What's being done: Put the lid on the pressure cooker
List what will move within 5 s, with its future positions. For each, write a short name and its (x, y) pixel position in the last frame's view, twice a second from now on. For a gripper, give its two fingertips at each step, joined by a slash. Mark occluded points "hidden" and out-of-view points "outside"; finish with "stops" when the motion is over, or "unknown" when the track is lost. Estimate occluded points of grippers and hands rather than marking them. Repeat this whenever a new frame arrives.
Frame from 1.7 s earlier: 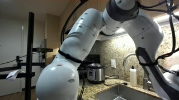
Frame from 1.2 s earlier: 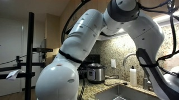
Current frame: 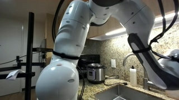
black pressure cooker lid: hidden hidden hidden (167, 85) (157, 77) (150, 71) (147, 73) (140, 75) (126, 74) (118, 69) (111, 64)
gripper: outside outside outside outside (158, 64)/(158, 65) (152, 60)/(151, 61) (151, 62)/(150, 63) (144, 66)/(143, 67) (129, 66)/(128, 67) (119, 64)/(119, 65) (111, 60)/(111, 61)

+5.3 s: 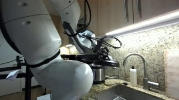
black pressure cooker lid: (107, 62) (103, 60) (100, 59) (98, 60) (96, 63) stops
gripper: (110, 57)/(110, 58) (107, 53)/(106, 54) (103, 52)/(103, 53) (100, 54)/(100, 55) (97, 58)/(97, 58) (97, 59)/(96, 59) (97, 59)/(97, 59) (98, 59)/(97, 59) (98, 59)/(98, 60) (98, 59)/(98, 60) (99, 57)/(98, 60)

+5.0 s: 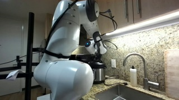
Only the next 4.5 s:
gripper: (99, 57)/(98, 60) (100, 55)/(97, 60) (101, 55)/(98, 60) (103, 55)/(99, 61) (103, 56)/(99, 61) (102, 54)/(99, 60) (101, 50)/(98, 55) (102, 51)/(98, 57) (109, 54)/(103, 60) (120, 48)/(112, 56)

